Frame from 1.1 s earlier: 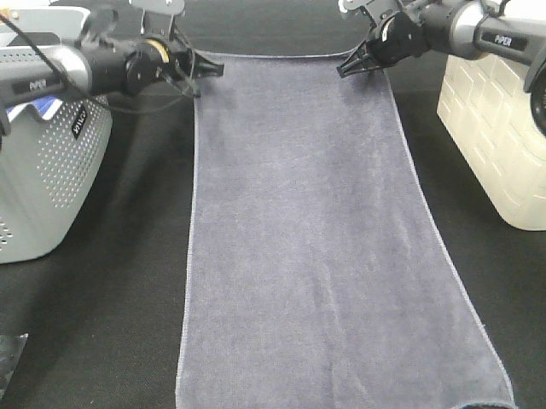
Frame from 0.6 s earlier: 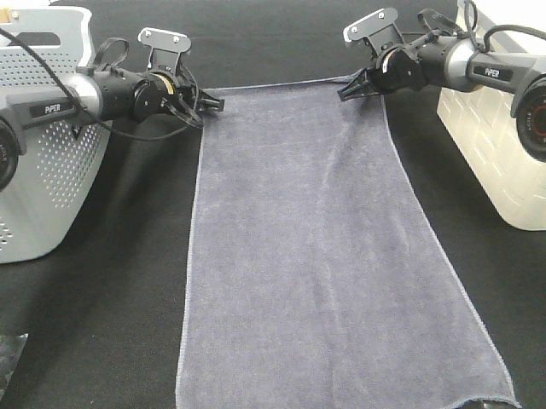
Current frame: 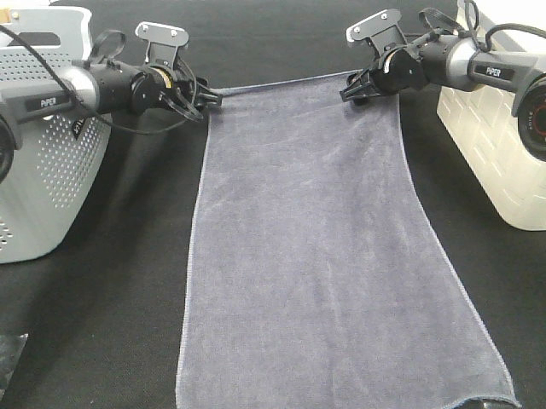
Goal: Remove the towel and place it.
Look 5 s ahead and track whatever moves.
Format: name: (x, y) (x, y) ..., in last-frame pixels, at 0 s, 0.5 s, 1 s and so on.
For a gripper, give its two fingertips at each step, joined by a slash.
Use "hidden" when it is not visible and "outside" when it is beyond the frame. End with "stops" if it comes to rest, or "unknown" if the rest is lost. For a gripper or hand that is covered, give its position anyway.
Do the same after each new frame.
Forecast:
left gripper: (209, 101)/(213, 101) (206, 104)/(211, 104) (191, 83)/(207, 81) (178, 51)/(191, 48) outside outside outside outside outside outside outside
right gripper: (358, 97)/(363, 96) (358, 101)/(364, 101) (359, 83)/(368, 83) (368, 43)/(378, 42) outside outside outside outside outside outside outside

